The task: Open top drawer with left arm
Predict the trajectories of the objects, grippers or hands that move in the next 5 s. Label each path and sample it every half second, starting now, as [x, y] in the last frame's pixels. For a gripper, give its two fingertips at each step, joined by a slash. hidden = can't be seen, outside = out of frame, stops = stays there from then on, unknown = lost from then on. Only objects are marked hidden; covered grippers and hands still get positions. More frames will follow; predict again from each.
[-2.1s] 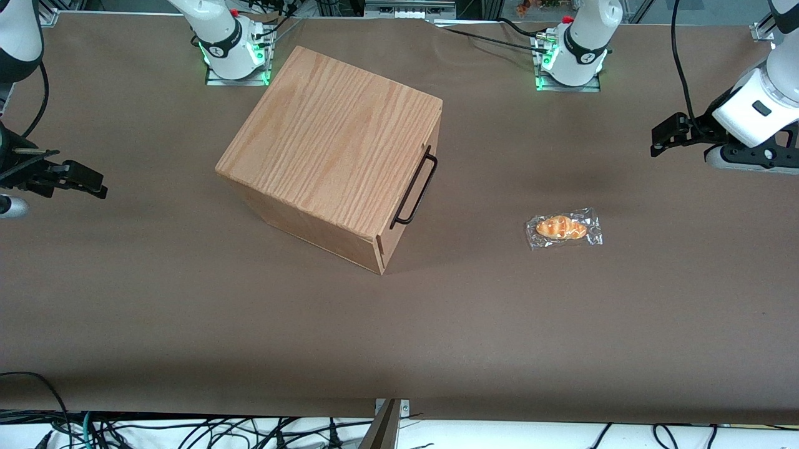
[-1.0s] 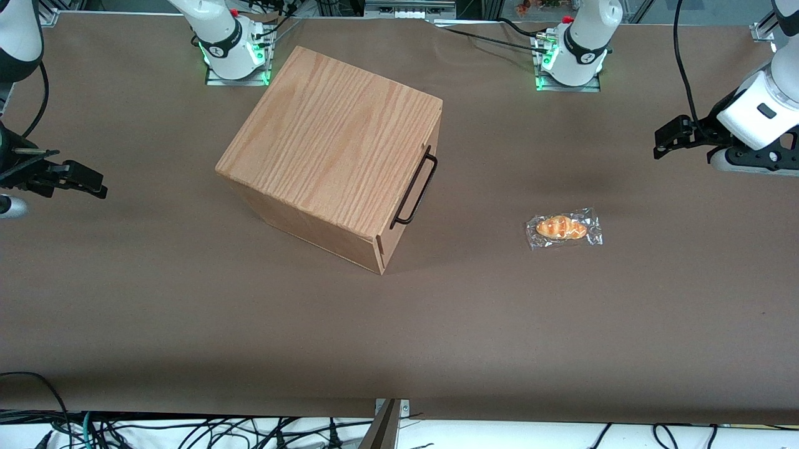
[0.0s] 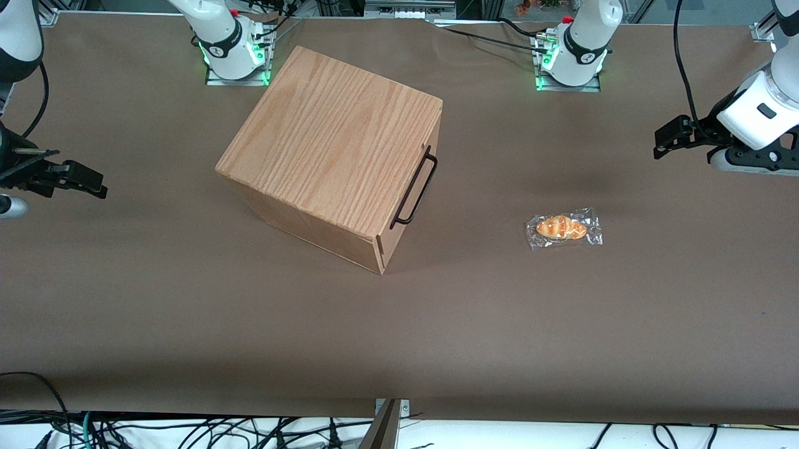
wooden top drawer with black handle: [352, 168] [352, 168] [352, 168] [352, 168] [352, 168] [352, 168] [352, 168] [352, 168] [353, 168] [358, 171] [375, 178]
gripper: [656, 154]/[706, 158] [656, 154]/[706, 158] [637, 155]/[685, 160] [563, 175]/[608, 189] [483, 191]/[522, 211] [438, 189]/[473, 211] [424, 186]/[457, 208] [419, 187]/[451, 208] [421, 190]/[452, 212] [423, 192]/[455, 213] [446, 202]/[477, 224]

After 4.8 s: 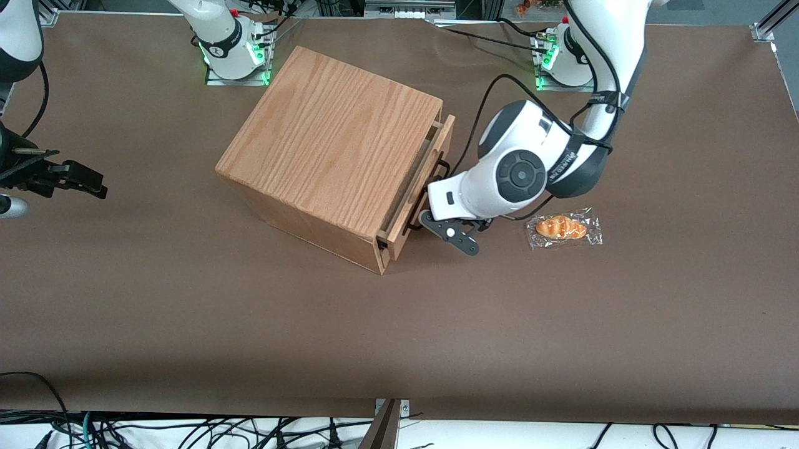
wooden top drawer with black handle: [365, 173] [390, 184] [404, 190] [413, 194] [420, 196] stops
gripper: [434, 197]/[465, 219] [459, 208]/[490, 230] [471, 212]/[502, 234] [480, 217]/[511, 239] [485, 219]/[516, 241] [490, 221]/[522, 243] [492, 219]/[523, 241] [494, 207]/[525, 231] [539, 201]/[576, 225] [592, 180]/[639, 196] [647, 166]/[697, 174]

